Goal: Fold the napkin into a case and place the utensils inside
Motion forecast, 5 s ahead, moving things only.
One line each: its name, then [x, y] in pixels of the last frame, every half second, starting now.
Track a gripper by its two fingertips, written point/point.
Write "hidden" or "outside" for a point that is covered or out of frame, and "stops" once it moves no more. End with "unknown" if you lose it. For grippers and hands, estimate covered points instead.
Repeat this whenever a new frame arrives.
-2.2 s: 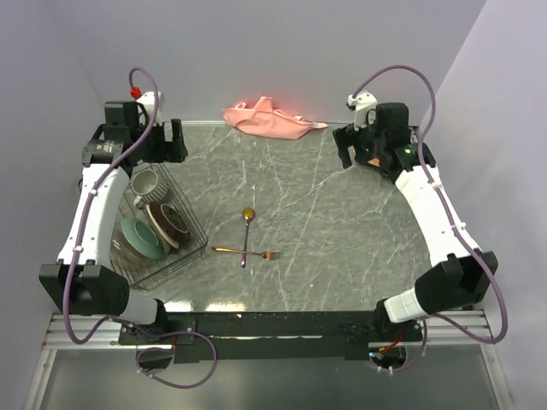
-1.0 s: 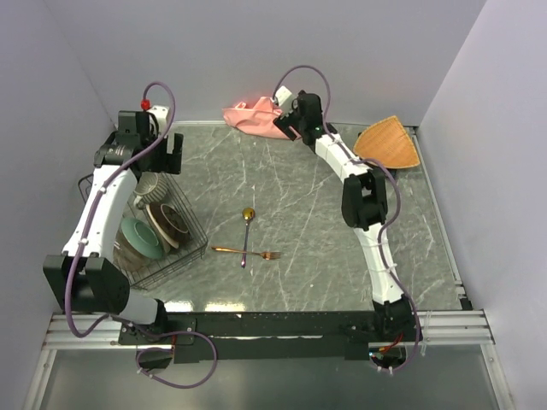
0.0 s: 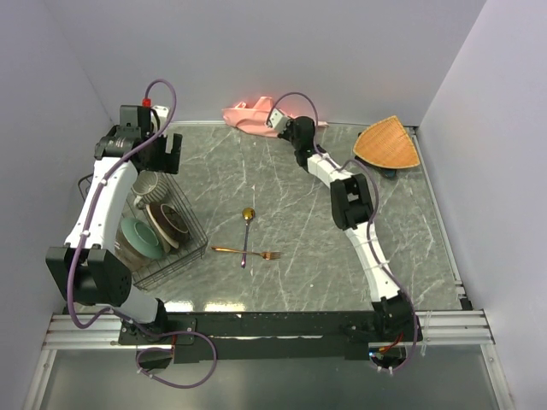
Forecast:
pink cloth napkin: [270, 119] [286, 137] [302, 155] [315, 164] [318, 160] [318, 158] [312, 149] [306, 141] [307, 142] [299, 166] [288, 191]
gold spoon with purple handle: [246, 235] [246, 235] [247, 235] [250, 236] [262, 245] [277, 255] stops
gold fork: [247, 252] [247, 252] [247, 252] [248, 253] [254, 259] [261, 269] stops
robot's left gripper: [142, 163]/[174, 167] [151, 140]/[182, 142] [220, 163]/[237, 171] [235, 223]/[250, 233] [268, 245]/[278, 259] [268, 242]/[281, 263] [264, 176]/[289, 194] [280, 164]/[306, 182] [285, 154]/[288, 156] [256, 142]/[256, 142] [242, 194]/[242, 194]
robot's right gripper: [293, 124]/[293, 124] [300, 69]/[300, 69] [315, 100]/[315, 100] [334, 104]/[334, 104] [341, 104]/[341, 104] [339, 102]/[339, 102] [330, 77]/[330, 77] [328, 54]/[328, 54] [324, 48]/[324, 48] [321, 76]/[321, 76] [302, 132]/[302, 132]

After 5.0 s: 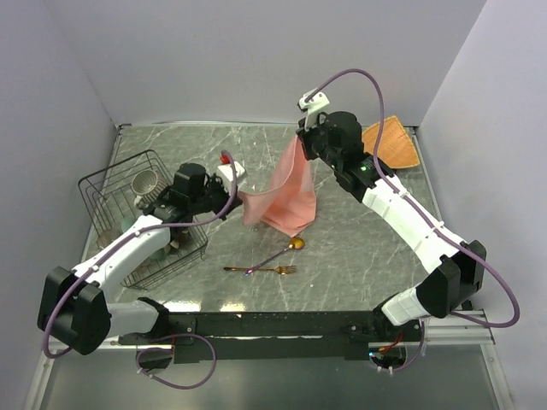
pink cloth napkin: [287, 193] [286, 194] [288, 194] [286, 204] [284, 209] [283, 211] [278, 204] [271, 199] [267, 200] [262, 201] [261, 195]
robot's left gripper: [242, 201]/[242, 201] [240, 206]/[250, 225] [246, 199]/[257, 218] [251, 200]/[255, 221] [268, 202]/[266, 229] [271, 232]/[271, 238] [244, 189]/[244, 189] [229, 191]/[229, 191] [224, 189]/[224, 189] [222, 186]/[222, 186] [221, 179]/[221, 179]
robot's right gripper: [300, 135]/[300, 135] [298, 131]/[298, 131] [297, 133]/[297, 133] [292, 159]/[292, 159] [289, 174]/[289, 174] [292, 167]/[292, 167] [297, 162]/[297, 162] [285, 189]/[286, 188] [283, 191]/[288, 184] [295, 198]/[304, 186] [298, 197]/[298, 197]

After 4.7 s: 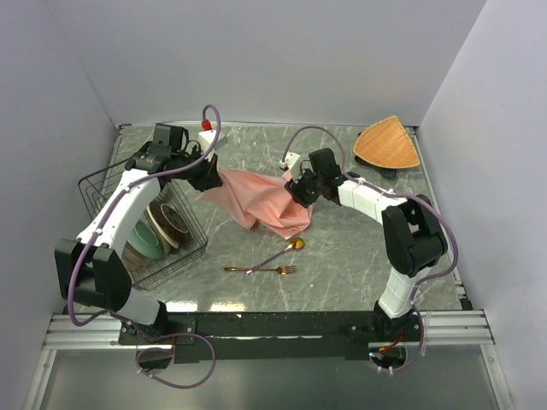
pink cloth napkin: [261, 200] [262, 192] [272, 144] [282, 152] [289, 172] [279, 176] [279, 182] stops
robot's left gripper: [222, 184]/[222, 184] [218, 162]/[218, 162] [201, 104]/[201, 104] [185, 103]/[185, 103] [209, 88]/[209, 88] [219, 103]/[235, 113] [208, 110]/[228, 124] [224, 213]/[232, 230] [227, 226]/[230, 244] [232, 217]/[235, 236] [229, 223]/[231, 239]
robot's right gripper: [295, 200]/[301, 190] [302, 187]/[302, 187] [346, 93]/[346, 93] [378, 92]/[378, 92] [362, 76]/[362, 76] [326, 95]/[337, 88] [325, 114]/[349, 97] [329, 188]/[341, 178] [339, 210]/[347, 205] [343, 212]/[349, 207] [344, 213]/[349, 210]

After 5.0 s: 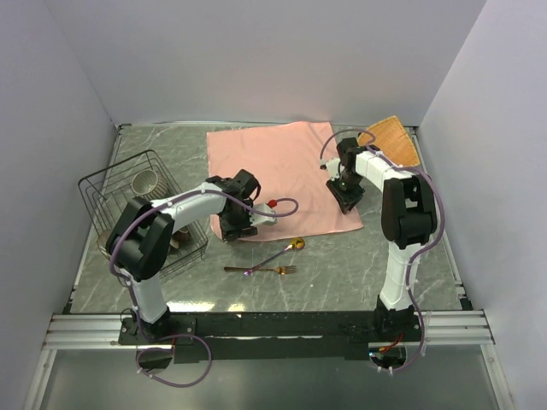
robot's left gripper: [229, 224]/[231, 240] [231, 218]/[231, 218] [222, 241]/[221, 246] [227, 162]/[235, 177] [205, 116]/[224, 117] [202, 130]/[220, 128] [203, 135]/[221, 132] [202, 135]/[220, 131] [200, 140]/[218, 135] [199, 143]/[216, 137] [205, 148]/[219, 142]
robot's right gripper: [344, 213]/[348, 210] [346, 214]/[348, 213] [350, 235]/[352, 234] [333, 175]/[347, 168] [330, 125]/[348, 123] [329, 128]/[347, 129] [329, 134]/[346, 139] [333, 145]/[346, 152] [330, 148]/[343, 155] [330, 149]/[342, 156] [326, 145]/[341, 151]

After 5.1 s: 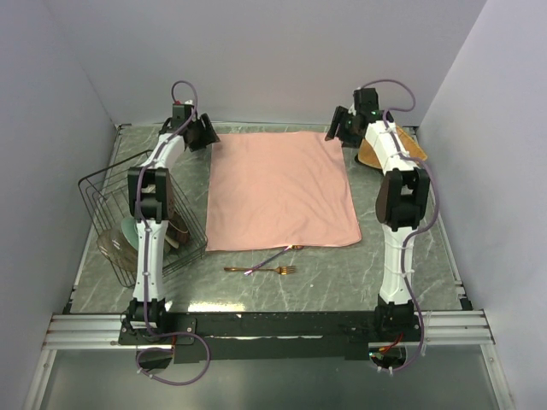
pink cloth napkin: [280, 191] [280, 191] [282, 194] [285, 201] [284, 208] [283, 210] [283, 210] [283, 207] [282, 208] [281, 213] [281, 214]
robot's left gripper: [206, 147]/[219, 141] [218, 142]/[225, 140] [230, 146]/[230, 146] [248, 172]/[248, 172] [222, 198]/[222, 198] [220, 198]/[220, 198] [220, 198]/[220, 198] [221, 194]/[221, 194] [215, 171]/[215, 171] [215, 204]/[215, 204] [214, 203]/[213, 214]
robot's right gripper: [326, 140]/[342, 146] [338, 137]/[354, 144] [339, 138]/[352, 143] [337, 141]/[349, 144] [341, 158]/[353, 158] [334, 156]/[345, 157] [322, 164]/[331, 166] [327, 161]/[327, 161] [351, 154]/[351, 154] [354, 198]/[354, 198] [351, 205]/[367, 205]

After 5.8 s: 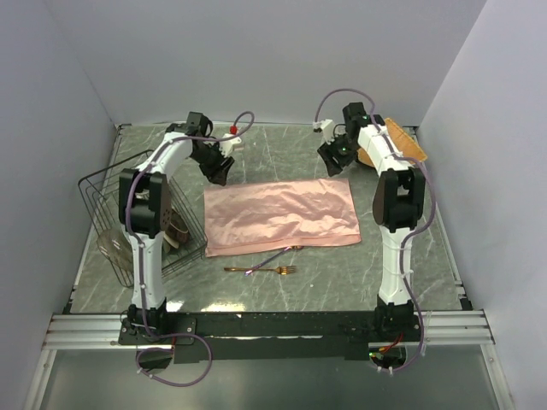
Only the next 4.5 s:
pink cloth napkin: [280, 216] [280, 216] [281, 207] [282, 192] stops
robot's left gripper: [221, 176]/[226, 185] [225, 184]/[229, 192] [225, 189]/[225, 189] [220, 160]/[225, 166] [223, 179]/[227, 189] [218, 203]/[222, 214] [220, 201]/[223, 213] [223, 209]/[225, 221] [222, 214]/[222, 215] [221, 215]/[221, 215]
robot's right gripper: [330, 175]/[339, 166] [328, 183]/[333, 174] [333, 177]/[333, 177] [332, 161]/[346, 148] [341, 179]/[348, 166] [344, 211]/[347, 199] [346, 203]/[347, 199] stops

